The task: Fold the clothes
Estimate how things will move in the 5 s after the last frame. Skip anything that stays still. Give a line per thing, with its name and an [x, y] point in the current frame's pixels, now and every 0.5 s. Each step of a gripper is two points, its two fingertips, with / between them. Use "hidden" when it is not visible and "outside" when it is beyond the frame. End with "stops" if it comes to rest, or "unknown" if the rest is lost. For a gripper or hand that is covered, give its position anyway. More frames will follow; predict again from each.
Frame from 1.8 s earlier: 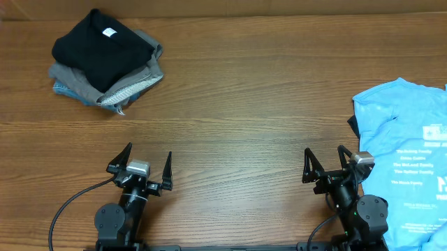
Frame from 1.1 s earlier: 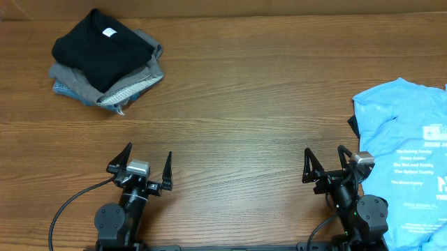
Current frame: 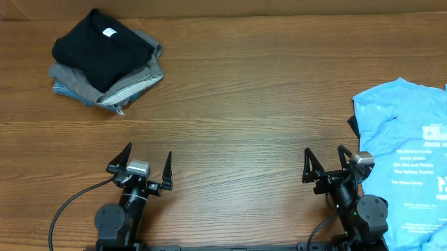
light blue printed T-shirt: [419, 166] [419, 166] [419, 166] [419, 166] [419, 166] [419, 166] [398, 165] [363, 164] [328, 162] [321, 162] [321, 162]
robot's left gripper: [132, 144]/[169, 153] [135, 144]/[171, 153] [127, 134]/[167, 146] [127, 104]/[166, 106] [134, 104]/[171, 105] [134, 102]/[171, 103] [134, 101]/[171, 102] [114, 70]/[158, 74] [105, 63]/[152, 67] [212, 70]/[244, 83] [249, 94]/[271, 107]
robot's right gripper: [307, 150]/[339, 147] [305, 150]/[336, 146] [310, 145]/[343, 141] [314, 85]/[347, 95] [383, 102]/[402, 124] [385, 118]/[392, 127] [401, 81]/[401, 81] [252, 82]/[257, 81] [253, 85]/[284, 83] [352, 90]/[380, 103] [339, 104]/[370, 118]

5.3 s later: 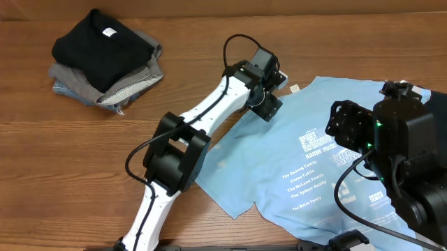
light blue printed T-shirt: [321, 162] [312, 156] [277, 137] [275, 145] [275, 145] [275, 145] [275, 145] [275, 145] [275, 144] [275, 143] [279, 128]
loose black garment: [419, 160] [407, 156] [363, 138] [353, 139] [355, 139] [358, 139] [423, 153] [426, 160] stops
robot's left gripper: [257, 99]/[274, 113] [257, 111]/[257, 111] [160, 60]/[165, 60] [150, 69]/[162, 70] [151, 58]/[174, 60] [197, 85]/[208, 88] [207, 110]/[215, 112] [200, 106]/[208, 108] [181, 67]/[203, 74] [174, 65]/[196, 72] [166, 64]/[188, 69]
robot's right gripper: [334, 106]/[365, 120] [334, 109]/[365, 123] [351, 110]/[380, 128] [352, 97]/[378, 113] [315, 112]/[336, 123] [332, 122]/[332, 122] outside [424, 78]/[437, 96] [324, 83]/[342, 93] [306, 93]/[310, 95] outside

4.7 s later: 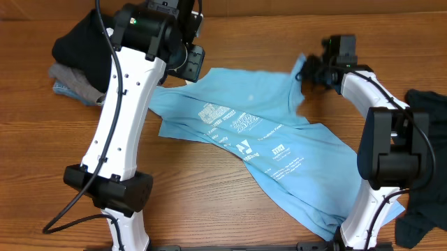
light blue printed T-shirt: [275, 142] [281, 119] [286, 124] [286, 124] [286, 124] [285, 124] [266, 123] [247, 123] [237, 124] stops
robot's left gripper: [172, 65]/[194, 71] [164, 65]/[186, 70] [156, 84]/[175, 87] [172, 100]/[187, 102] [169, 96]/[187, 97] [182, 108]/[182, 108] [128, 102]/[128, 102] [90, 118]/[91, 118] [86, 121]/[94, 119] [101, 109]/[117, 105] [144, 88]/[162, 90]
robot's right gripper: [303, 64]/[303, 64] outside [322, 37]/[353, 52] [316, 64]/[346, 80] [315, 79]/[345, 95] [317, 78]/[347, 94] [347, 96]/[376, 118] [356, 149]/[372, 168] [384, 120]/[384, 120] [401, 88]/[415, 105] [352, 150]/[365, 166]

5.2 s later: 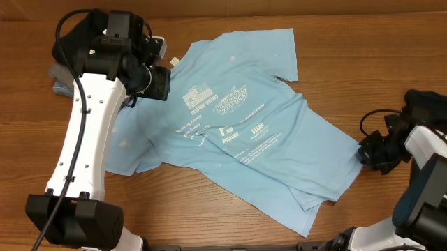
light blue printed T-shirt: [235, 125] [246, 120] [270, 110] [270, 107] [262, 106] [258, 106] [261, 105] [267, 103] [268, 103] [268, 104] [264, 110]
robot's left gripper: [149, 87]/[168, 89] [150, 83]/[169, 86] [175, 66]/[193, 70] [194, 77]/[200, 79] [160, 79]/[160, 79] [153, 51]/[162, 50] [137, 47]/[150, 45] [123, 103]/[135, 100] [163, 167]/[175, 166] [168, 187]/[172, 187] [152, 169]/[152, 169]
robot's right gripper: [357, 155]/[361, 161] [415, 70]/[415, 70] [410, 59]/[432, 88] [355, 70]/[381, 93] [345, 115]/[371, 138] [356, 162]/[369, 179] [368, 168]/[368, 168] [392, 148]/[393, 148] [393, 147]/[393, 147] [393, 147]/[393, 148] [386, 163]/[386, 163]

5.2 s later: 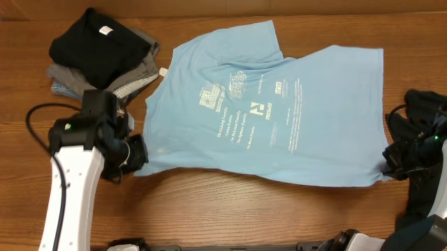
light blue printed T-shirt: [263, 113] [257, 122] [258, 112] [259, 114] [258, 113] [258, 113] [258, 113] [258, 113] [247, 126] [243, 133] [242, 136]
robot's left gripper: [141, 164]/[141, 164] [123, 162]/[123, 162] [140, 121]/[140, 121] [142, 133]/[142, 133] [145, 108]/[145, 108] [151, 102]/[165, 99] [145, 129]/[166, 127] [152, 147]/[168, 145] [144, 163]/[144, 163] [130, 155]/[142, 151] [167, 66]/[182, 68]
robot's right gripper: [384, 172]/[384, 173] [383, 176]/[383, 176] [383, 164]/[383, 164] [368, 174]/[368, 174] [370, 145]/[370, 145] [367, 127]/[371, 141] [359, 149]/[372, 175] [351, 168]/[359, 184] [352, 186]/[352, 187] [359, 170]/[369, 189] [368, 103]/[381, 119]

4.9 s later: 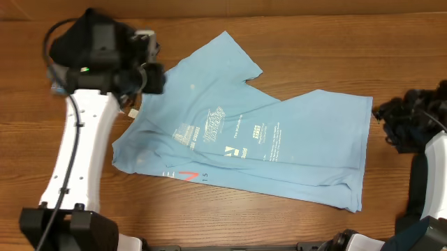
light blue printed T-shirt: [242, 136] [242, 136] [242, 136] [242, 138] [245, 141] [247, 141] [246, 146] [237, 162] [238, 163] [238, 160] [239, 157]
robot's left gripper: [152, 76]/[167, 77] [203, 55]/[223, 61] [210, 64]/[213, 65] [207, 65]/[207, 65] [197, 65]/[197, 65] [194, 72]/[194, 72] [173, 94]/[173, 94] [156, 121]/[156, 121] [152, 136]/[159, 138] [148, 124]/[161, 126] [138, 120]/[149, 121]
robot's right gripper: [372, 109]/[384, 125] [349, 100]/[363, 115] [352, 100]/[368, 116] [352, 102]/[367, 116] [359, 97]/[373, 109] [362, 106]/[362, 106] [370, 130]/[370, 130] [365, 162]/[365, 162] [362, 162]/[380, 181] [345, 170]/[364, 197] [349, 177]/[349, 177]

